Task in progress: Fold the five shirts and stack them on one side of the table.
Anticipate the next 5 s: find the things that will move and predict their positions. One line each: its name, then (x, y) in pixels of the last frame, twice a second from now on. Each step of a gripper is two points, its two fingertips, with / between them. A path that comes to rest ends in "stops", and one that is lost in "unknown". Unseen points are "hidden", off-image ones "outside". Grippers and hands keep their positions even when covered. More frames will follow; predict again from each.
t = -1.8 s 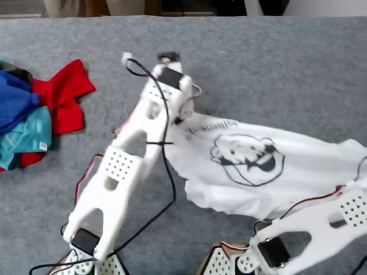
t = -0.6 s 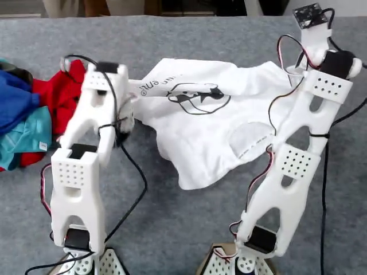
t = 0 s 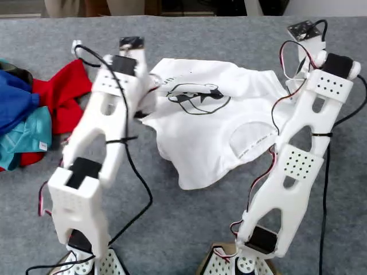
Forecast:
white printed T-shirt: (218, 117) (209, 124) (203, 134) (208, 146) (209, 151) (210, 153) (210, 157) (210, 158) (210, 160) (210, 162) (209, 164)
left gripper: (138, 118)/(132, 116) (161, 155)/(155, 152) (179, 189)/(174, 185) (177, 190)/(169, 183) (173, 165)/(161, 157) (163, 151)/(153, 147) (154, 165)/(147, 161) (162, 145)/(154, 142) (170, 126)/(162, 124) (181, 121)/(174, 119) (186, 126)/(180, 124)
right gripper: (296, 101)/(300, 103) (303, 103)/(307, 104) (314, 108)/(318, 109) (324, 121)/(329, 122) (321, 126)/(325, 127) (313, 125)/(318, 126) (310, 124)/(314, 125) (305, 124)/(310, 125) (301, 124)/(305, 125) (298, 123)/(303, 124) (299, 121)/(303, 123)

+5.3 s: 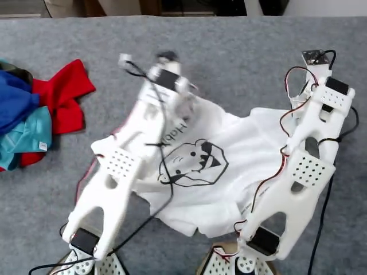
left gripper: (181, 119)/(173, 117) (161, 89)/(144, 93) (189, 90)/(173, 96) (179, 111)/(171, 111) (176, 94)/(162, 99) (178, 97)/(163, 101) (180, 100)/(164, 104) (176, 101)/(163, 105) (171, 103)/(162, 105) (166, 104)/(161, 105) (163, 104)/(161, 105)

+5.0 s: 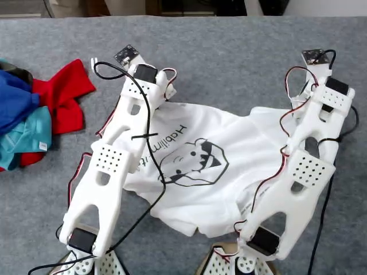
white printed T-shirt: (208, 163) (212, 134) (216, 105) (222, 94) (225, 148) (213, 150) (192, 95) (192, 106) (191, 123) (189, 129) (189, 130)
left gripper: (163, 104)/(161, 105) (141, 67)/(138, 68) (119, 31)/(115, 31) (61, 15)/(54, 16) (31, 77)/(23, 77) (57, 81)/(50, 81) (96, 18)/(91, 19) (102, 47)/(97, 48) (106, 89)/(101, 90) (108, 125)/(103, 125) (115, 144)/(106, 144)
right gripper: (299, 121)/(304, 123) (323, 72)/(328, 72) (346, 22)/(352, 22) outside outside outside (290, 7)/(295, 7) (273, 37)/(278, 38) (263, 81)/(267, 82) (257, 125)/(262, 126) (249, 159)/(257, 160)

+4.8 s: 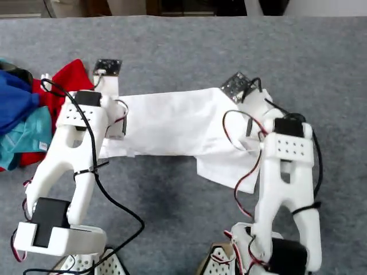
left gripper: (112, 143)/(107, 142) (116, 140)/(103, 139) (112, 120)/(99, 119) (117, 127)/(108, 125) (109, 115)/(102, 115) (107, 108)/(100, 109) (110, 107)/(104, 108) (105, 111)/(99, 111) (90, 119)/(84, 120) (75, 128)/(68, 129) (66, 144)/(60, 143)
right gripper: (252, 152)/(257, 153) (246, 165)/(257, 168) (242, 159)/(253, 160) (227, 141)/(237, 140) (222, 165)/(234, 164) (221, 174)/(234, 172) (220, 179)/(232, 177) (220, 187)/(232, 184) (225, 187)/(236, 183) (231, 188)/(241, 182) (231, 183)/(236, 180)

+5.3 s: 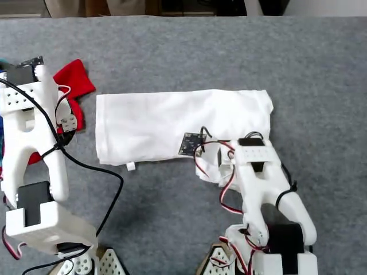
white printed T-shirt: (188, 130) (185, 128) (183, 125) stops
left gripper: (65, 144)/(59, 144) (62, 141)/(57, 141) (61, 139)/(55, 139) (60, 137)/(54, 138) (60, 137)/(54, 138) (60, 137)/(54, 138) (55, 139)/(50, 140) (50, 141)/(45, 142) stops
right gripper: (231, 175)/(235, 174) (232, 155)/(237, 154) (232, 139)/(236, 137) (229, 131)/(234, 129) (232, 125)/(239, 124) (243, 117)/(252, 116) (249, 111)/(259, 111) (244, 113)/(253, 112) (228, 121)/(236, 119) (216, 128)/(224, 126) (206, 124)/(213, 122)

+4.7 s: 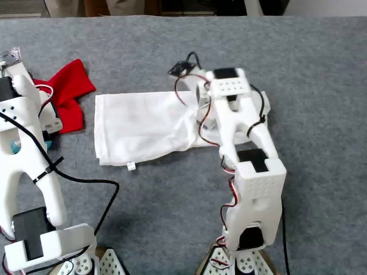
white printed T-shirt: (181, 123) (181, 123) (181, 123) (181, 123) (181, 123) (180, 123) (191, 121) (208, 118) (219, 117) (221, 117) (222, 117)
left gripper: (50, 141)/(45, 142) (52, 140)/(46, 140) (61, 142)/(54, 142) (103, 136)/(76, 141) (114, 139)/(89, 143) (107, 140)/(102, 140) (137, 128)/(133, 127) (186, 115)/(182, 114) (223, 109)/(215, 110) (236, 102)/(219, 104) (233, 82)/(210, 87)
right gripper: (211, 131)/(218, 128) (202, 119)/(209, 117) (212, 104)/(220, 102) (280, 89)/(287, 90) (317, 99)/(323, 100) (317, 99)/(323, 100) (334, 86)/(341, 88) outside outside outside (350, 79)/(357, 81)

